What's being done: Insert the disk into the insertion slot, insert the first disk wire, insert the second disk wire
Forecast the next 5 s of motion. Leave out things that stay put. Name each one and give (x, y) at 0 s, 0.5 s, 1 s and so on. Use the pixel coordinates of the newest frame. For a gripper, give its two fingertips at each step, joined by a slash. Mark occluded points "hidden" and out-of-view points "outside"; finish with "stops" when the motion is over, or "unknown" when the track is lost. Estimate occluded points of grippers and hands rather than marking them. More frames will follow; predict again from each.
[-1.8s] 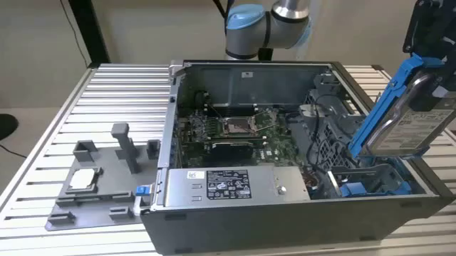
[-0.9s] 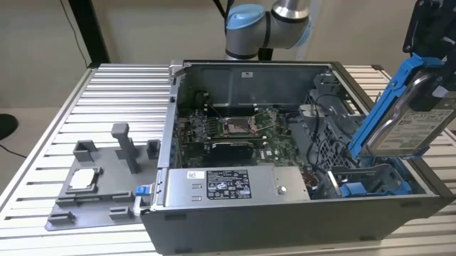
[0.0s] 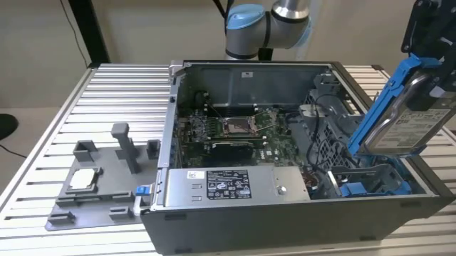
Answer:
hard disk in blue caddy: (411, 111) (407, 115) (404, 120) (401, 127) (399, 130) (398, 132) (396, 136) (394, 139) (392, 141) stops
gripper: (409, 98)/(409, 98) (406, 101)/(406, 101) (404, 109)/(404, 109) (402, 115)/(402, 115) (399, 120)/(399, 120) (399, 120)/(399, 120) (396, 125)/(396, 125) (395, 129)/(395, 129) (393, 133)/(393, 133) (390, 133)/(390, 133) (389, 133)/(389, 133)

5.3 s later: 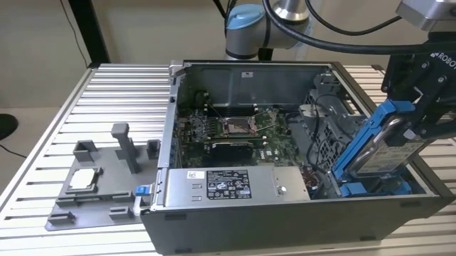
hard disk in blue caddy: (388, 142) (387, 142) (387, 142) (388, 143) (388, 143) (388, 141) (389, 141) (390, 141) (392, 138) (397, 130) (405, 124)
gripper: (389, 132)/(389, 132) (388, 133)/(388, 133) (387, 134)/(387, 134) (388, 134)/(388, 134) (389, 134)/(389, 134) (390, 132)/(390, 132) (390, 130)/(390, 130) (392, 130)/(392, 130) (392, 130)/(392, 130) (398, 121)/(398, 121) (406, 113)/(406, 113)

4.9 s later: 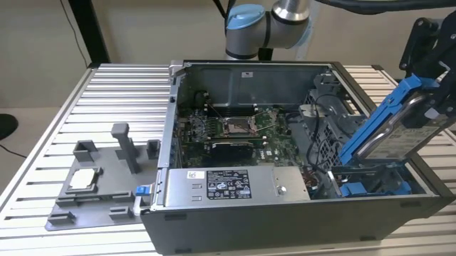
hard disk in blue caddy: (403, 123) (411, 127) (412, 130) (411, 132) (405, 135) (400, 139) (394, 142) (389, 144) (387, 146) (384, 149) (381, 152)
gripper: (404, 114)/(404, 114) (414, 117)/(414, 117) (415, 118)/(415, 118) (414, 121)/(414, 121) (406, 126)/(406, 126) (399, 131)/(399, 131) (395, 133)/(395, 133) (392, 135)/(392, 135) (390, 136)/(390, 136) (388, 139)/(388, 139) (384, 144)/(384, 144)

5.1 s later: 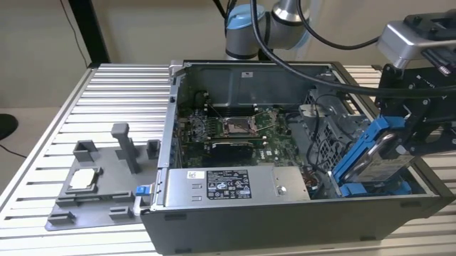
hard disk in blue caddy: (380, 153) (362, 178) (354, 191) stops
gripper: (384, 144)/(384, 144) (373, 117)/(408, 165) (373, 117)/(408, 165) (370, 115)/(402, 163) (364, 113)/(394, 158) (362, 112)/(392, 155) (360, 110)/(389, 151) (358, 107)/(386, 147) (364, 107)/(393, 145) (368, 110)/(397, 147) (371, 114)/(400, 151)

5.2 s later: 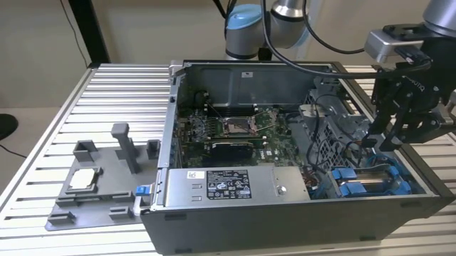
gripper: (371, 116)/(400, 153) (368, 117)/(396, 154) (366, 119)/(392, 156) (363, 119)/(387, 156) (361, 117)/(383, 153) (359, 116)/(382, 151) (361, 115)/(384, 150) stops

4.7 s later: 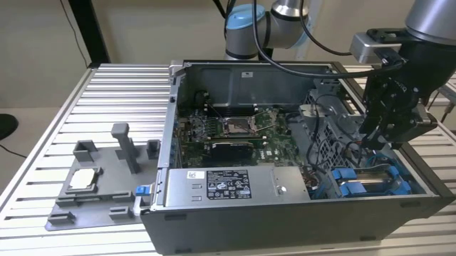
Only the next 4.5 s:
gripper: (363, 116)/(386, 151) (363, 116)/(386, 151) (363, 117)/(386, 152) (363, 117)/(386, 152) (363, 117)/(386, 152) (364, 122)/(383, 149) (370, 139)/(370, 139) (374, 144)/(374, 144) (375, 146)/(375, 146) (376, 150)/(376, 150)

